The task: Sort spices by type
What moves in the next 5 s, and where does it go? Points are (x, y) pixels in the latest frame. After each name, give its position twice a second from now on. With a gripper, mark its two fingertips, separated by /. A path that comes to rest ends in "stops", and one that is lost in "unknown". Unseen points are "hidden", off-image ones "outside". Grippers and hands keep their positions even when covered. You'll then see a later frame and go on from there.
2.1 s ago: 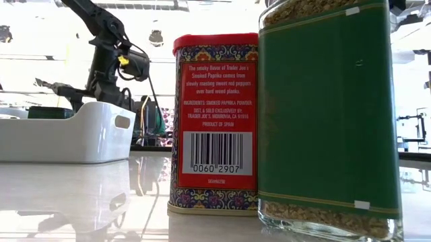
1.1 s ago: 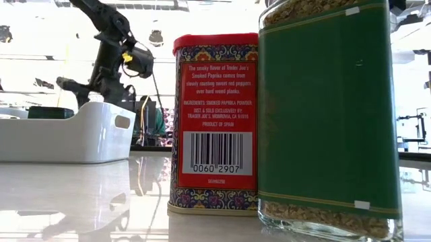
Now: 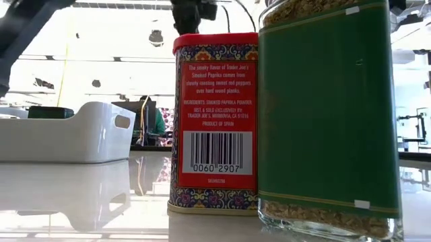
robot's left gripper: (189, 58)/(188, 55) (191, 102)/(188, 100) (188, 117)/(185, 116) (193, 118)/(191, 118) (193, 118)/(191, 118) (193, 109)/(192, 111) (204, 66)/(200, 58) (184, 59)/(185, 52) (151, 51)/(154, 44) (143, 58)/(146, 51) (133, 58)/(136, 55)
robot's right gripper: (283, 81)/(301, 96) (283, 81)/(301, 96) (283, 80)/(300, 95) (283, 80)/(301, 95) (283, 80)/(301, 95) (283, 80)/(301, 95) (281, 78)/(298, 93) (267, 70)/(284, 87) (223, 59)/(237, 74) (202, 86)/(213, 89) (193, 112)/(203, 112)

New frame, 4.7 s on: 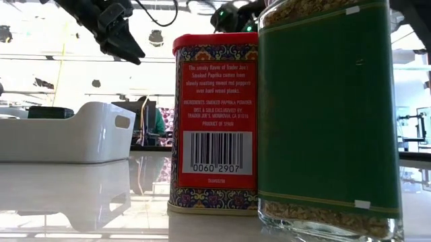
robot's left gripper: (139, 58)/(142, 53) (132, 59)/(135, 56) (131, 59)/(135, 57) (132, 59)/(136, 56) (132, 59)/(136, 56) (131, 59)/(136, 55) (134, 58)/(138, 52) (145, 47)/(147, 37) (145, 42)/(145, 29) (143, 54)/(140, 41) (138, 69)/(133, 54)
robot's right gripper: (194, 97)/(205, 99) (193, 116)/(203, 116) (195, 122)/(204, 122) (200, 125)/(208, 124) (199, 125)/(208, 123) (217, 80)/(226, 83) (266, 55)/(275, 63) (306, 53)/(315, 64) (315, 55)/(325, 67) (311, 69)/(325, 79) (342, 87)/(369, 94)

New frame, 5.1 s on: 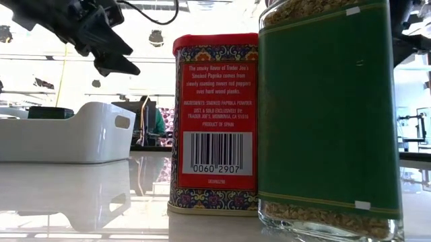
robot's left gripper: (137, 67)/(130, 51) (135, 65)/(126, 47) (127, 52)/(117, 30) (147, 55)/(144, 32) (201, 75)/(202, 63) (222, 101)/(217, 96) (218, 110)/(212, 104) (215, 118)/(210, 113) (214, 118)/(211, 114) (213, 117)/(212, 115) (210, 107)/(208, 103)
robot's right gripper: (337, 85)/(364, 93) (250, 65)/(270, 85) (228, 67)/(244, 78) (290, 74)/(301, 84) (317, 82)/(326, 91) (315, 80)/(324, 88) stops

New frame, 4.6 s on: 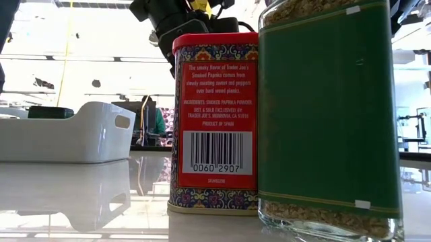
dark green spice tin: hidden hidden hidden (129, 53) (117, 89) (105, 124) (102, 133) stops
robot's left gripper: (213, 117)/(212, 115) (205, 95)/(202, 91) (164, 26)/(161, 21) (124, 48)/(119, 44) (103, 79)/(96, 76) (102, 100)/(94, 99) (103, 110)/(96, 109) stops
robot's right gripper: (316, 80)/(324, 88) (315, 80)/(323, 88) (312, 77)/(320, 86) (311, 75)/(319, 85) (306, 71)/(316, 84) (296, 66)/(308, 81) stops

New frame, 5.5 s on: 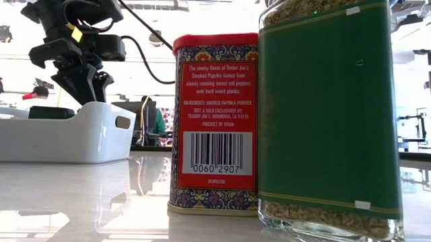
robot's left gripper: (104, 110)/(97, 109) (105, 110)/(97, 109) (105, 110)/(97, 108) (105, 110)/(97, 108) (105, 111)/(96, 108) (120, 92)/(109, 86) (132, 50)/(123, 38) (128, 47)/(112, 33) (128, 47)/(111, 33) (124, 44)/(104, 30) (110, 22)/(88, 2)
robot's right gripper: (294, 64)/(306, 80) (294, 64)/(306, 80) (294, 64)/(306, 80) (294, 64)/(306, 80) (294, 64)/(306, 79) (294, 64)/(306, 80) (287, 59)/(303, 78) (323, 81)/(351, 92) (381, 87)/(427, 86) (357, 90)/(403, 99) (269, 61)/(297, 82)

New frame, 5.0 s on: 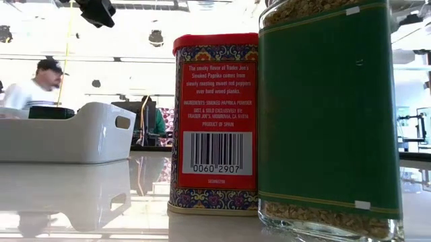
glass spice jar with green label: (329, 116) (329, 116) (329, 116) (329, 116) (329, 116) (329, 116) (329, 116) (329, 116) (349, 113) (392, 110) (404, 90)
robot's left gripper: (110, 22)/(88, 2) (102, 28)/(86, 3) (97, 26)/outside (98, 25)/outside (92, 29)/(72, 3) (82, 36)/(59, 12) (82, 36)/(58, 12) (80, 37)/(56, 14) (80, 37)/(56, 14) (80, 37)/(56, 14) (99, 35)/(82, 15)
robot's right gripper: (269, 61)/(297, 82) (277, 64)/(302, 84) (287, 63)/(306, 82) (285, 57)/(318, 86) outside outside/(227, 33) outside/(278, 51) (242, 53)/(297, 109) (249, 109)/(281, 129) (355, 129)/(332, 122) (384, 109)/(354, 108)

